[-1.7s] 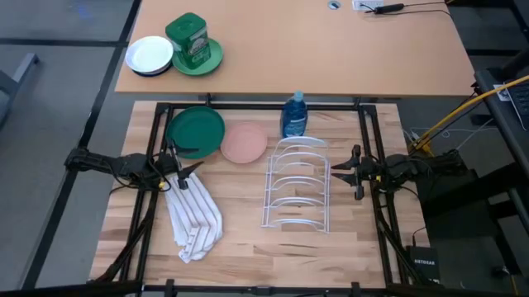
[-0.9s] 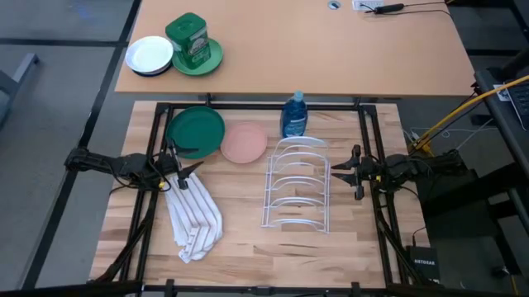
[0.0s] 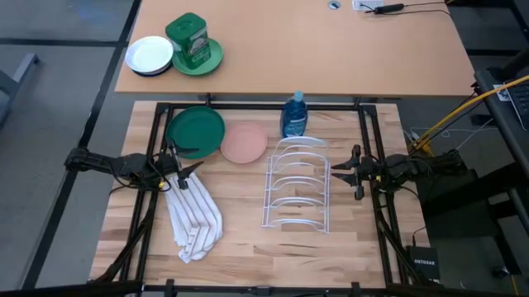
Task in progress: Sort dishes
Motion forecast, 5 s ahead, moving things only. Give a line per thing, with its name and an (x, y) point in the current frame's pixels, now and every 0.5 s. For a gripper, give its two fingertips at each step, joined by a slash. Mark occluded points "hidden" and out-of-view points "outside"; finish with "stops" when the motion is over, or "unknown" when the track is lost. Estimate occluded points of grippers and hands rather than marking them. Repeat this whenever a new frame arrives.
robot's left gripper: (200, 151)/(204, 162) (200, 151)/(204, 162) (201, 152)/(203, 161) (198, 148)/(199, 155) (195, 142)/(196, 149) (180, 122)/(185, 128) (196, 121)/(202, 127) (205, 124)/(212, 129) (187, 110)/(196, 113) (186, 111)/(195, 113) (205, 129)/(212, 132)

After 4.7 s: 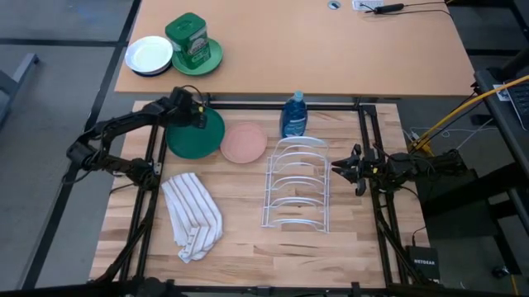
dark green plate: (195, 132) (195, 132) (195, 132) (195, 132) (195, 132) (196, 131) (200, 126) (211, 115) (222, 99) (245, 96) (272, 99)
robot's left gripper: (192, 118)/(200, 121) (210, 136)/(216, 141) (213, 141)/(219, 148) (209, 145)/(215, 153) (209, 146)/(215, 154) (212, 147)/(214, 150) (216, 145)/(216, 145) (222, 131)/(222, 131) (233, 125)/(233, 125) (255, 132)/(255, 132) (279, 137)/(279, 137)
robot's right gripper: (332, 169)/(332, 165) (332, 171)/(332, 166) (332, 171)/(332, 166) (332, 171)/(332, 166) (332, 171)/(332, 166) (332, 171)/(332, 166) (333, 169)/(333, 164) (338, 155)/(337, 152) (348, 137)/(346, 137) (353, 134)/(350, 133) (350, 130)/(349, 128)

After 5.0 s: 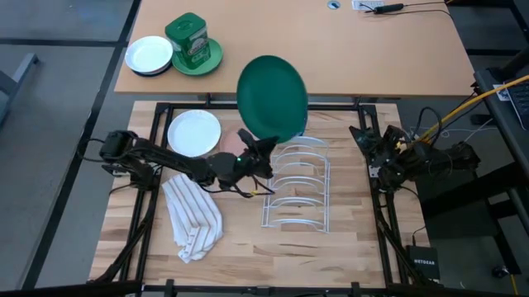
dark green plate: (272, 99) (270, 99) (267, 100) (265, 102) (265, 106) (264, 111) (260, 126) (261, 128) (270, 120) (291, 125) (297, 136)
robot's left gripper: (279, 137)/(279, 137) (276, 136)/(276, 136) (272, 136)/(272, 136) (272, 140)/(272, 140) (270, 141)/(270, 141) (271, 147)/(271, 147) (273, 150)/(273, 152) (270, 157)/(274, 164) (268, 168)/(273, 177) (262, 168)/(266, 176) (261, 166)/(266, 174)
robot's right gripper: (350, 130)/(349, 128) (327, 131)/(328, 126) (307, 121)/(312, 115) (300, 117)/(306, 112) (300, 114)/(307, 109) (294, 117)/(299, 113) (294, 117)/(295, 117) (296, 114)/(297, 114) (310, 105)/(310, 105) (334, 111)/(334, 111) (330, 126)/(330, 126)

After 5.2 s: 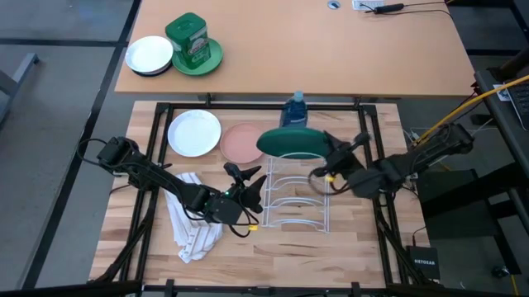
dark green plate: (295, 143) (293, 148) (295, 155) (298, 161) (301, 167) stops
white wire dish rack: (297, 185) (297, 185) (296, 188) (296, 192) (295, 196) stops
robot's left gripper: (261, 166)/(266, 174) (261, 167)/(265, 175) (259, 167)/(263, 175) (260, 165)/(264, 173) (260, 166)/(264, 174) (260, 163)/(265, 172) (258, 159)/(263, 168) (221, 151)/(226, 159) (205, 150)/(211, 156) (207, 145)/(213, 151) (208, 145)/(214, 151)
robot's right gripper: (323, 133)/(323, 133) (317, 140)/(317, 140) (323, 144)/(323, 144) (322, 152)/(322, 151) (319, 160)/(323, 155) (318, 163)/(322, 157) (323, 158)/(328, 151) (328, 146)/(333, 139) (334, 128)/(341, 121) (346, 113)/(353, 107) (350, 106)/(357, 101)

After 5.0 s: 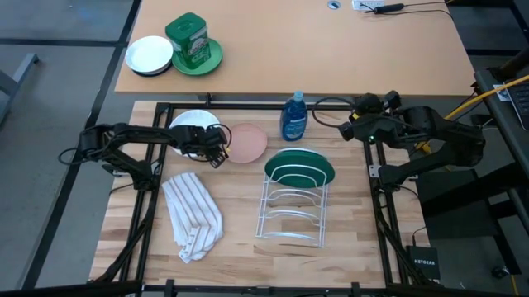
white plate: (194, 134) (194, 132) (194, 130) (194, 129) (196, 130) (202, 129) (204, 119) (213, 110) (219, 109) (229, 121) (229, 123)
robot's left gripper: (208, 145)/(214, 151) (207, 146)/(211, 152) (208, 146)/(211, 151) (208, 145)/(208, 146) (210, 145)/(210, 145) (212, 143)/(212, 143) (214, 137)/(214, 137) (222, 133)/(222, 133) (224, 136)/(224, 136) (234, 153)/(234, 153) (231, 150)/(231, 150)
robot's right gripper: (350, 106)/(357, 101) (348, 109)/(355, 104) (348, 109)/(355, 104) (348, 109)/(355, 104) (348, 109)/(355, 104) (346, 112)/(354, 107) (337, 121)/(344, 118) (310, 117)/(315, 116) (266, 124)/(271, 126) (253, 126)/(258, 128) (252, 132)/(257, 134)

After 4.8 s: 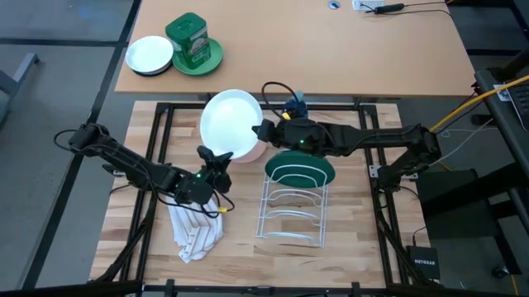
white plate: (231, 125) (225, 120) (226, 121) (227, 123) (231, 129) (232, 132) (232, 131) (232, 130) (246, 130) (263, 134) (280, 155)
robot's left gripper: (233, 153)/(233, 153) (228, 149)/(228, 149) (229, 150)/(229, 150) (229, 150)/(229, 150) (231, 157)/(231, 157) (231, 161)/(231, 161) (231, 160)/(231, 163) (228, 160)/(233, 168) (227, 169)/(232, 179) stops
robot's right gripper: (253, 128)/(257, 130) (256, 135)/(261, 136) (257, 131)/(263, 133) (258, 128)/(263, 129) (250, 131)/(255, 132) (246, 136)/(250, 136) (243, 134)/(246, 133) (247, 131)/(249, 130) (255, 118)/(257, 116) (285, 130)/(287, 128) (302, 156)/(304, 153)

